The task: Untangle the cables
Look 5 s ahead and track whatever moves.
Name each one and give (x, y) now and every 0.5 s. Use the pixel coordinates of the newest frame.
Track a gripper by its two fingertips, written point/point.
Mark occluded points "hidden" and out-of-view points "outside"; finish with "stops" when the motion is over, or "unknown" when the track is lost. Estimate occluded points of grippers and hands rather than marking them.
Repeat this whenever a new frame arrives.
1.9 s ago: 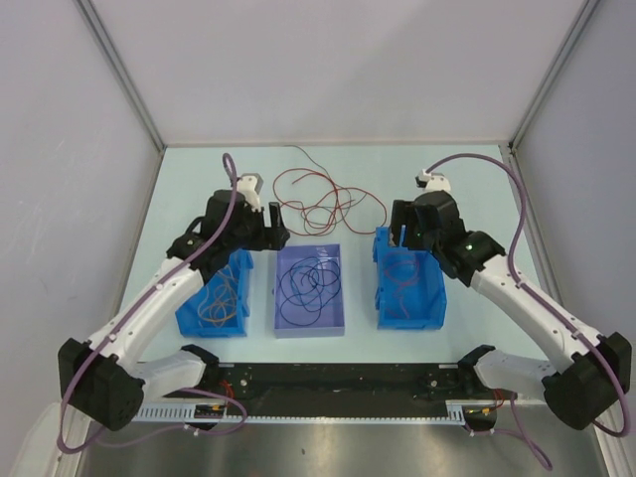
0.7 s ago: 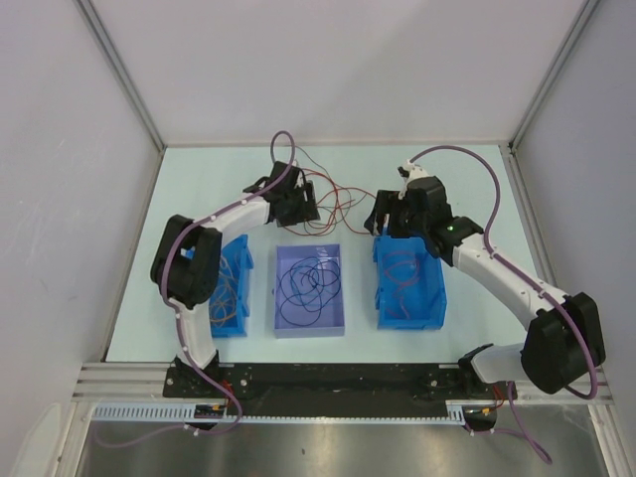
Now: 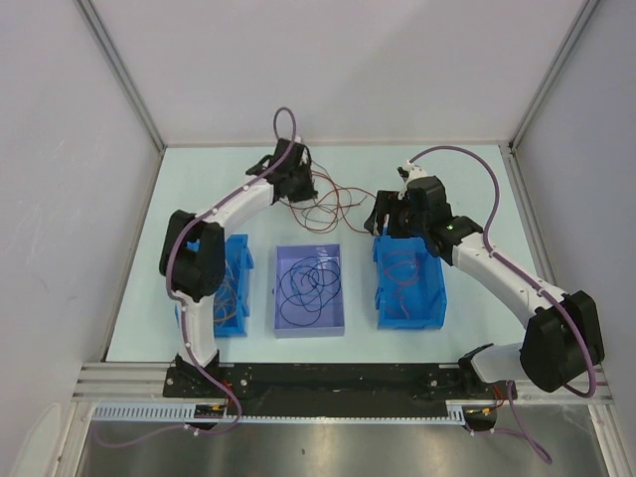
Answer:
red cable: (320, 200) (310, 143) (314, 165) (324, 184) (324, 210) (321, 232) (320, 236) (320, 236) (325, 218) (340, 176) (358, 164)
thin dark brown cable: (323, 199) (311, 183) (312, 193) (313, 200) (313, 198) (313, 198) (313, 199) (313, 199) (313, 198) (318, 195) (327, 201)
robot's left gripper: (315, 196)/(315, 196) (289, 95)/(289, 95) (309, 177)/(309, 177) (324, 165)/(324, 165) (309, 223)/(309, 223) (316, 241)/(316, 241) (317, 241)/(317, 241) (316, 241)/(316, 241) (314, 241)/(315, 242) (291, 229)/(291, 229) (262, 221)/(295, 232)
robot's right gripper: (366, 224)/(390, 225) (366, 222)/(388, 223) (361, 222)/(382, 224) (390, 175)/(409, 181) (365, 173)/(374, 183) (326, 179)/(331, 189) (319, 199)/(329, 206) (312, 223)/(319, 226) (314, 210)/(314, 210) (349, 111)/(349, 111) (367, 88)/(367, 88)

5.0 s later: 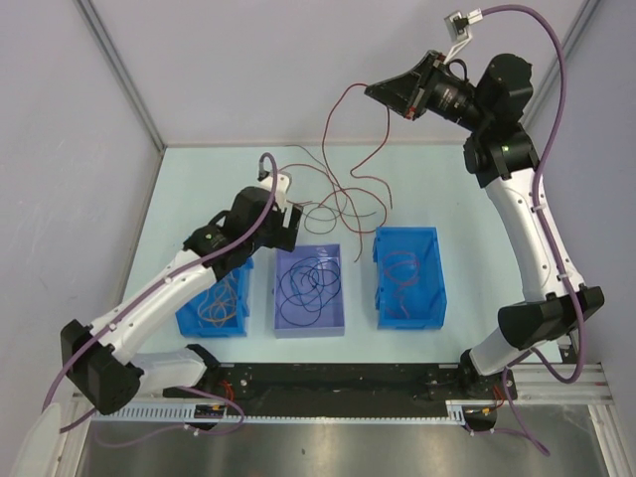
red cable: (358, 164) (382, 167) (406, 196) (416, 238) (410, 257) (409, 265) (409, 270) (408, 275) stops
robot's right gripper: (367, 88)/(367, 88) (400, 81)/(400, 81) (422, 125)/(422, 125) (433, 181)/(433, 181) (429, 217)/(429, 217) (426, 230)/(426, 230) (410, 238)/(410, 238) (412, 256)/(412, 256) (409, 258)/(411, 259) (399, 236)/(427, 243) (408, 229)/(408, 229)

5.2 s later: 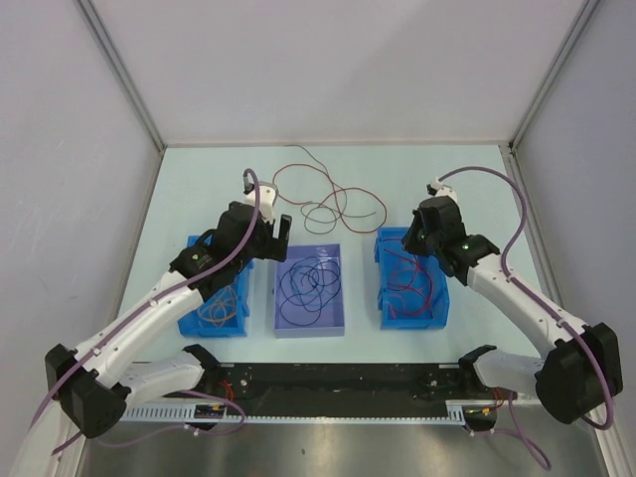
red cable: (330, 197) (330, 197) (330, 197) (330, 197) (330, 197) (330, 197) (306, 194) (289, 191) (295, 194) (296, 190) (297, 178)
thin dark brown cable: (327, 201) (327, 201) (327, 201) (327, 201) (327, 201) (327, 201) (316, 201) (298, 202) stops
robot's left gripper: (255, 230)/(287, 239) (266, 221)/(298, 229) (282, 172)/(312, 174) (306, 181)/(330, 182) (321, 190)/(341, 191) (326, 195)/(337, 196) (309, 193)/(309, 193) (275, 162)/(275, 162) (271, 184)/(298, 184) (278, 196)/(295, 197) (287, 191)/(287, 191)
robot's right gripper: (404, 240)/(404, 240) (403, 246)/(403, 246) (388, 225)/(399, 225) (393, 227)/(404, 227) (394, 229)/(406, 229) (397, 228)/(408, 229) (397, 229)/(407, 229) (390, 226)/(400, 226) stops

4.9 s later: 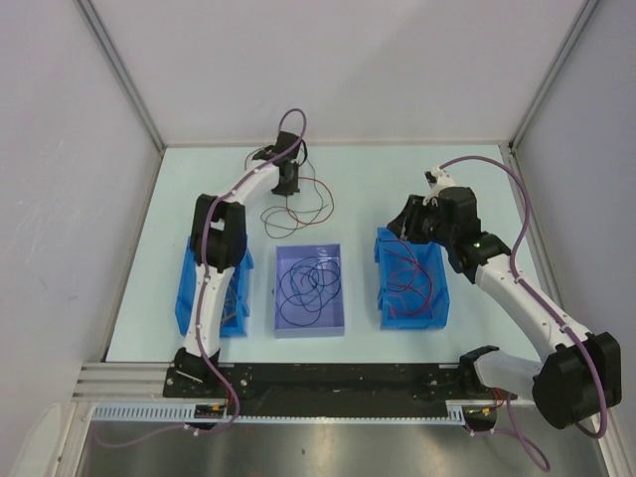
red cable: (296, 186) (298, 147) (354, 137) (306, 168) (339, 189) (335, 192) (336, 195) (335, 194) (329, 195) (326, 196) (324, 193)
robot's left gripper: (287, 195)/(287, 195) (296, 122)/(296, 122) (316, 94)/(316, 94) (314, 133)/(314, 133) (324, 148)/(324, 148) (329, 158)/(329, 158) (328, 157)/(328, 157) (334, 150)/(334, 150) (329, 144)/(329, 144) (325, 141)/(325, 141) (318, 138)/(318, 138)
robot's right gripper: (389, 225)/(398, 226) (389, 224)/(398, 225) (388, 221)/(397, 221) (389, 204)/(403, 201) (370, 158)/(389, 152) (370, 138)/(374, 124) (339, 166)/(335, 150) (311, 176)/(323, 158) (294, 185)/(318, 168) (302, 178)/(320, 168) (308, 176)/(319, 170)

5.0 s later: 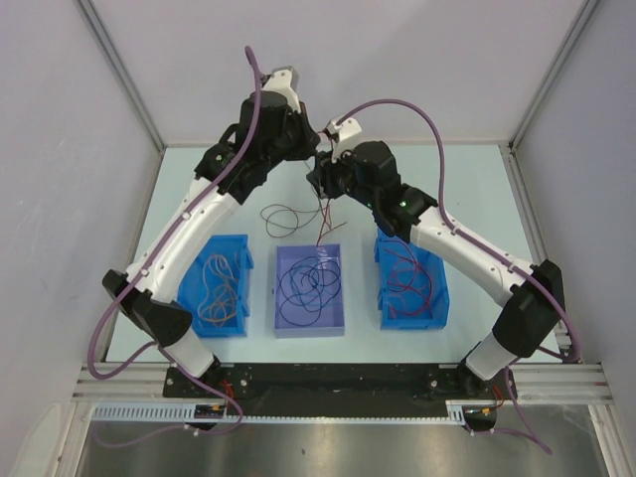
red cable: (324, 193) (320, 188) (315, 183) (305, 177) (301, 178) (299, 181) (314, 169) (358, 156) (414, 157) (425, 215) (418, 262)
robot's left gripper: (318, 138)/(318, 138) (310, 134)/(310, 134) (300, 131)/(300, 131) (294, 126)/(294, 126) (289, 124)/(289, 124) (283, 124)/(283, 124) (253, 145)/(285, 137) (235, 191)/(270, 185) (237, 193)/(272, 188) (238, 203)/(271, 199) (242, 213)/(274, 210)
robot's right gripper: (308, 176)/(319, 170) (304, 179)/(320, 170) (301, 181)/(317, 174) (299, 189)/(313, 184) (301, 190)/(309, 187) (305, 191)/(305, 191) (314, 185)/(314, 185) (366, 147)/(366, 147) (419, 170)/(419, 170) (437, 218)/(437, 218) (436, 256)/(436, 256)

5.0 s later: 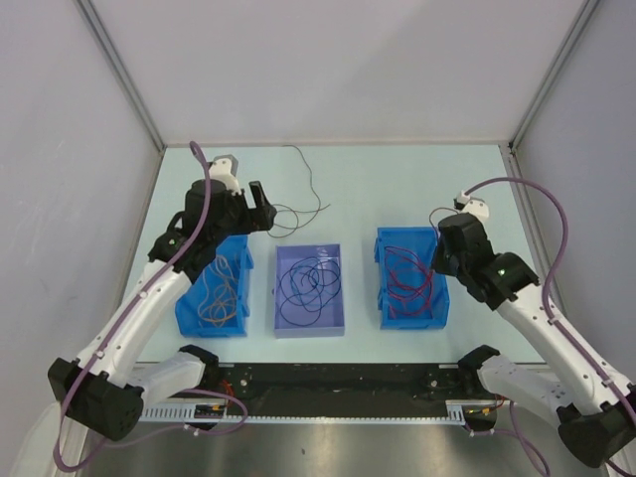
red cable: (417, 264) (411, 269) (406, 276) (405, 280) (405, 282) (405, 284) stops
robot's left gripper: (242, 213)/(274, 210) (242, 215)/(273, 212) (243, 215)/(274, 212) (243, 215)/(274, 213) (241, 215)/(272, 212) (238, 214)/(269, 211) (237, 215)/(268, 212) (236, 215)/(267, 212) (240, 216)/(272, 213) (256, 194)/(289, 190) (282, 170)/(312, 166)
robot's right gripper: (436, 256)/(436, 256) (410, 268)/(410, 268) (397, 286)/(397, 286) (402, 286)/(402, 286) (402, 297)/(402, 297) (406, 303)/(406, 303) (409, 303)/(409, 303) (406, 276)/(417, 277) (390, 233)/(403, 234) (365, 232)/(377, 232) (361, 235)/(373, 234)

